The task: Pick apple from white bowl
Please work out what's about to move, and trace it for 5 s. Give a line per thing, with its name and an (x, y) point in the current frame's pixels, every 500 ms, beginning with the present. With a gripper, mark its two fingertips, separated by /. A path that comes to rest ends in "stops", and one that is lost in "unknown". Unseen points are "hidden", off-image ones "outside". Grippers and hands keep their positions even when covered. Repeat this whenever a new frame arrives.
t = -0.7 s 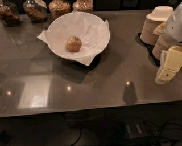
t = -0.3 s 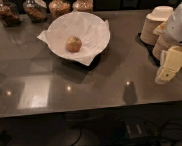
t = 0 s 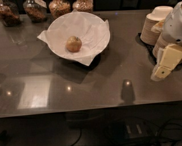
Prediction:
robot gripper: (155, 79)/(152, 29) (140, 68)/(144, 23) (124, 57)/(131, 16) (106, 45)/(116, 8) (92, 38)/(101, 4) (91, 43)/(99, 10) (87, 43)/(94, 16) (83, 44)/(88, 22) (79, 47)/(84, 26) (76, 50)/(81, 29) (74, 51)/(78, 32)

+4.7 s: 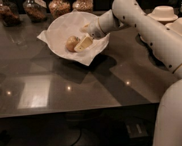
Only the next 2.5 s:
yellow-red apple: (74, 44) (74, 44) (74, 44) (75, 42) (77, 38) (79, 35)
robot gripper: (76, 50)/(80, 30) (74, 51)/(78, 33) (72, 52)/(75, 36) (72, 51)/(74, 36) (75, 47)/(77, 31) (77, 44)/(79, 28)

